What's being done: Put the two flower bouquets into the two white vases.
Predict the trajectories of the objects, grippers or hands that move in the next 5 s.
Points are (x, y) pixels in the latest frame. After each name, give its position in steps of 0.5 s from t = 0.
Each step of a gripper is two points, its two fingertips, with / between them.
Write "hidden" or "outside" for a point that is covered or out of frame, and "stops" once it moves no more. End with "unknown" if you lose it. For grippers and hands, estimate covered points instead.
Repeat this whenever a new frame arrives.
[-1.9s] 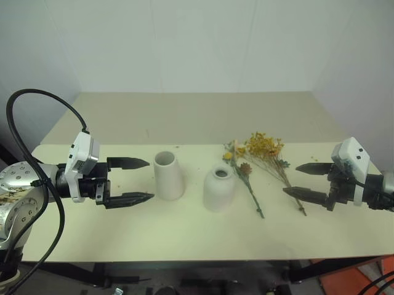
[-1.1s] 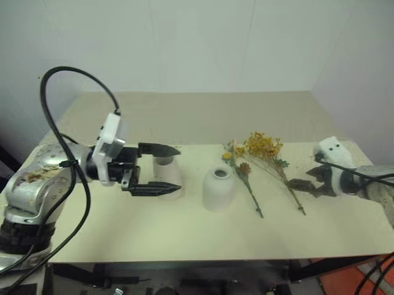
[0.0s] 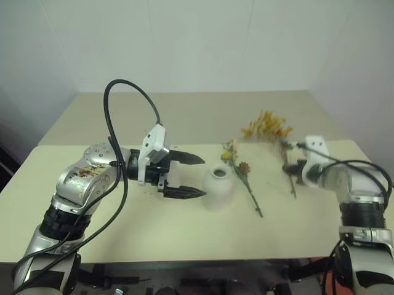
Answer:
yellow dried flower bouquet: (275, 141) (231, 40) (171, 37) (149, 49) (126, 62) (134, 111) (145, 133) (145, 130) (147, 128) (149, 126) (147, 124)
left gripper: (206, 162)/(207, 194) (173, 152)/(180, 178) (137, 156)/(152, 180) (138, 157)/(154, 180) (138, 158)/(156, 180) (139, 158)/(156, 180) (139, 155)/(156, 178) (147, 171)/(158, 198) (165, 176)/(173, 204) (188, 178)/(194, 207) (201, 176)/(206, 205)
right gripper: (286, 165)/(282, 168) (230, 93)/(228, 95) (175, 93)/(172, 96) (164, 108)/(161, 110) (152, 123)/(149, 125) (153, 125)/(138, 135) (164, 135)/(143, 154) (195, 138)/(178, 155) (196, 134)/(177, 152) (228, 129)/(212, 147) (272, 157)/(256, 170)

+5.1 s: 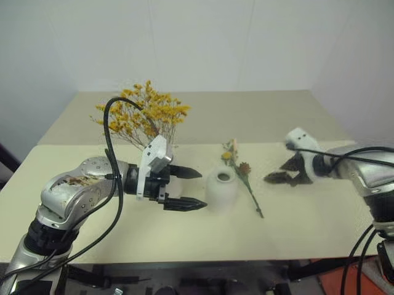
yellow dried flower bouquet: (147, 124) (148, 124) (148, 124) (149, 123) (150, 123) (150, 123) (151, 123) (154, 121) (156, 120) (151, 122) (144, 122)
mixed bouquet with pinecone: (241, 170) (241, 170) (242, 167) (261, 94) (229, 75) (212, 93) (211, 122) (212, 122) (212, 122) (213, 128) (219, 143)
left gripper: (203, 176)/(207, 205) (203, 170)/(209, 199) (203, 170)/(209, 198) (204, 167)/(209, 195) (204, 168)/(209, 196) (204, 169)/(208, 197) (204, 168)/(209, 196) (209, 163)/(216, 189) (219, 152)/(230, 178) (215, 159)/(222, 187) (199, 175)/(206, 200)
right gripper: (280, 168)/(263, 179) (252, 189)/(243, 195) (255, 175)/(252, 179) (262, 124)/(259, 126) (231, 124)/(228, 126) (218, 136)/(215, 140) (242, 136)/(226, 148) (244, 142)/(230, 151) (245, 140)/(231, 149) (246, 141)/(232, 150) (251, 142)/(238, 151)

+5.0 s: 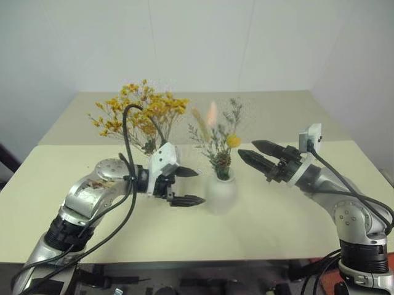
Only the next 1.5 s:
yellow dried flower bouquet: (144, 122) (145, 127) (145, 134) (147, 128)
left gripper: (199, 175)/(206, 200) (185, 174)/(191, 202) (156, 181)/(163, 210) (129, 171)/(140, 199)
right gripper: (251, 142)/(238, 151) (262, 143)/(248, 152) (268, 148)/(256, 161) (276, 154)/(265, 168)

